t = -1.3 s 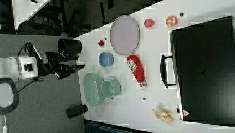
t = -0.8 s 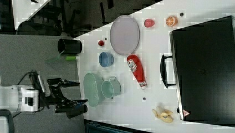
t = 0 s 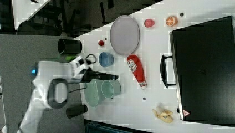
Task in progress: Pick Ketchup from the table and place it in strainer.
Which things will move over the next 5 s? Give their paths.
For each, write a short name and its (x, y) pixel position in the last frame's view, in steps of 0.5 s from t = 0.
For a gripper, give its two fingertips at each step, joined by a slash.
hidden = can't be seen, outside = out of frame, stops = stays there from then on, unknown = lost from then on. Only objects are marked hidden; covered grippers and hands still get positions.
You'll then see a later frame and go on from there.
red ketchup bottle: (137, 70) (137, 70) (137, 70) (137, 69) (135, 70) (134, 71) (139, 74) (148, 77) (155, 81) stops
robot gripper: (115, 78)/(118, 77) (125, 71)/(128, 71) (132, 71)/(137, 71) (139, 77)/(145, 77) (119, 77)/(125, 75) (98, 77)/(104, 74) (87, 81)/(92, 77) (83, 87)/(88, 85) (82, 93)/(85, 92) (88, 92)/(92, 91) (86, 88)/(91, 88)

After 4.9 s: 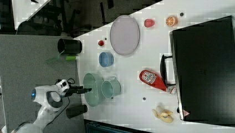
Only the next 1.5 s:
robot gripper: (87, 90)/(92, 89) (82, 82)/(88, 86) (77, 73)/(85, 82) (73, 64)/(82, 79)

